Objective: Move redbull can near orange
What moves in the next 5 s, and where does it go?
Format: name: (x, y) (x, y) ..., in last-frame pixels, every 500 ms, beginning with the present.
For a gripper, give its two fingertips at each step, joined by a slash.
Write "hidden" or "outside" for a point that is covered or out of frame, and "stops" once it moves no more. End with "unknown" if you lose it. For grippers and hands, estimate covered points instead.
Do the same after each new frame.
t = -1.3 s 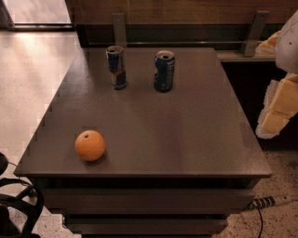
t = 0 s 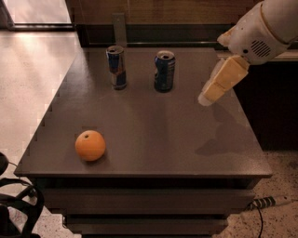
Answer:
robot gripper: (203, 102)/(205, 90) (171, 83)/(176, 73) (144, 66)/(149, 56) (137, 69)/(141, 59) (129, 73)/(133, 62) (122, 75)/(127, 64) (113, 76)/(119, 64) (106, 75)/(113, 62) (106, 72)/(113, 61) (107, 70)/(112, 62) (107, 69)/(112, 62)

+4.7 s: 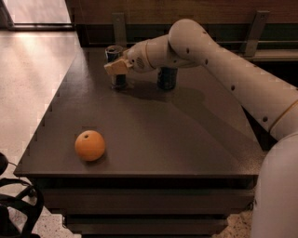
red bull can: (116, 67) (115, 64) (110, 57) (116, 49) (126, 45) (135, 52) (139, 65) (137, 81) (136, 99) (137, 113) (138, 122)
robot gripper: (108, 69)/(112, 62) (105, 66)/(110, 59) (101, 59)/(106, 52) (106, 51)/(111, 44) (115, 46)/(120, 40) (123, 53)/(128, 45) (126, 65)/(131, 57) (124, 83)/(130, 73) (123, 104)/(129, 93) (124, 118)/(129, 107) (126, 128)/(131, 116)

